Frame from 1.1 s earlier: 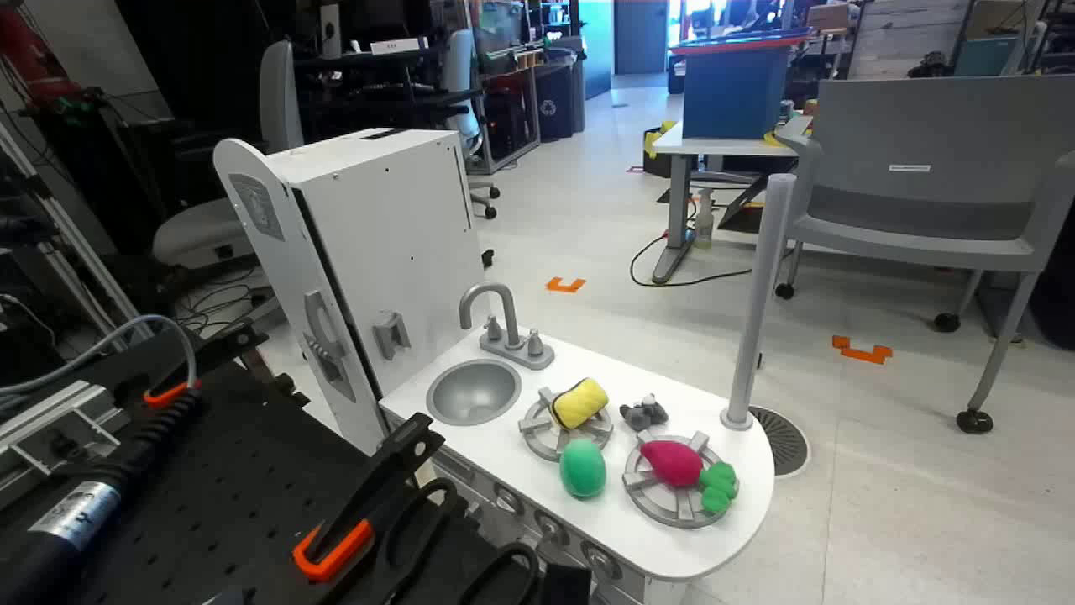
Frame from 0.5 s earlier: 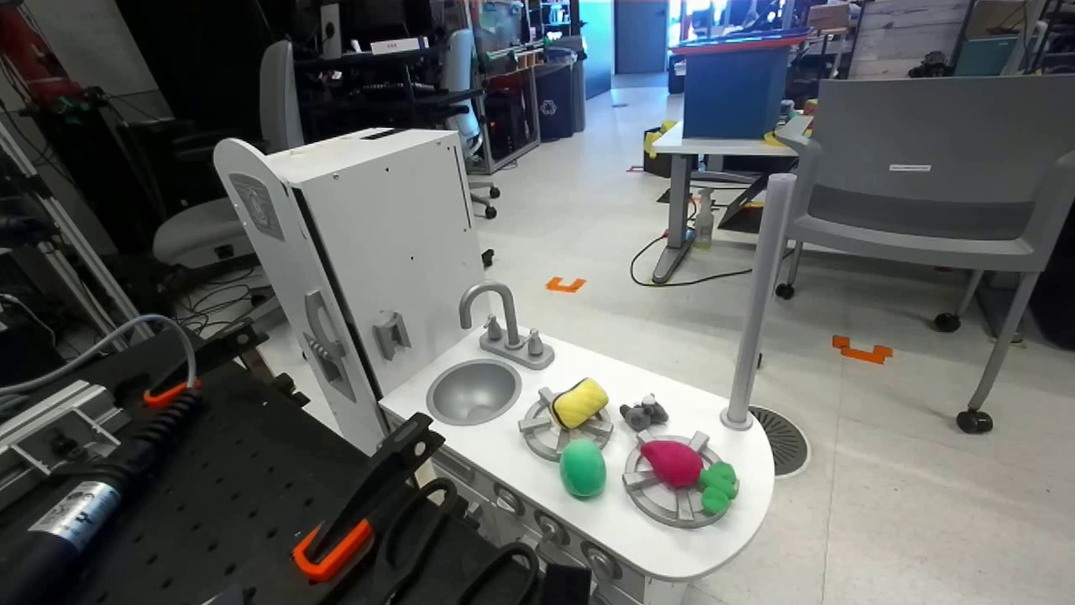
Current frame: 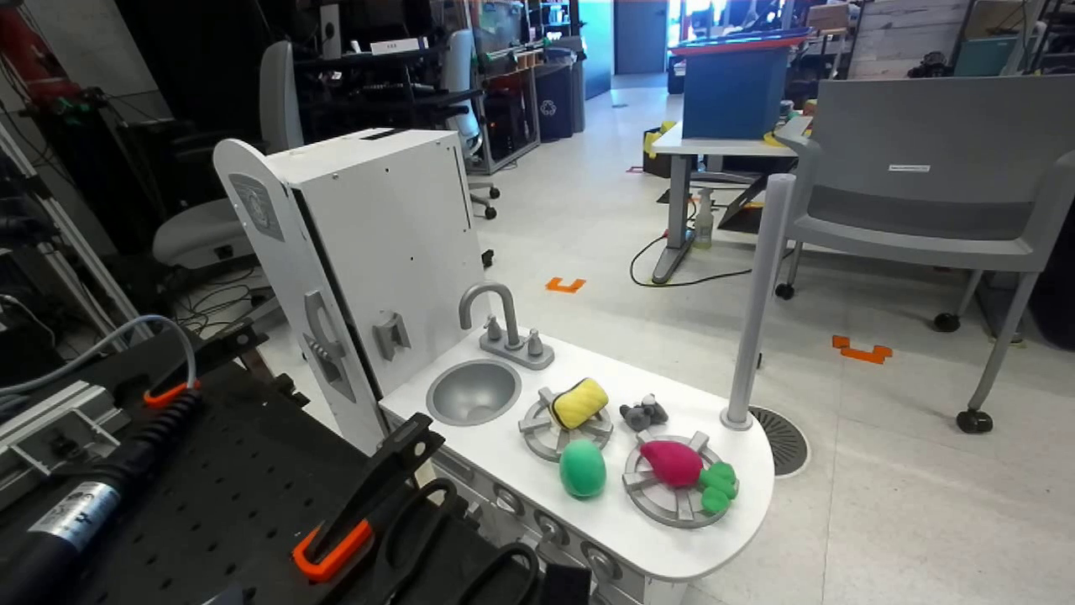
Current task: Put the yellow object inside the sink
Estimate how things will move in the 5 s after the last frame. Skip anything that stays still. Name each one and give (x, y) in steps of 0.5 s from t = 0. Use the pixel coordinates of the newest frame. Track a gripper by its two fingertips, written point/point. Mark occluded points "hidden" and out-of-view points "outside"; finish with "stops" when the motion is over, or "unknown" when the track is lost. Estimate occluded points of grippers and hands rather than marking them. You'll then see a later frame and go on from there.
yellow sponge: (578, 403) (578, 403) (578, 403) (578, 403) (578, 403) (578, 404) (572, 389) (537, 366) (498, 375) (486, 386) (487, 376)
gripper: outside (479, 75)/(423, 97) (543, 208)/(496, 201) (553, 304)/(515, 283) (588, 354)/(552, 330) (598, 405)/(564, 380) (589, 424)/(570, 409) (529, 354)/(523, 350) (502, 399)/(496, 395) (480, 400)/(475, 397) (493, 386)/(473, 375)

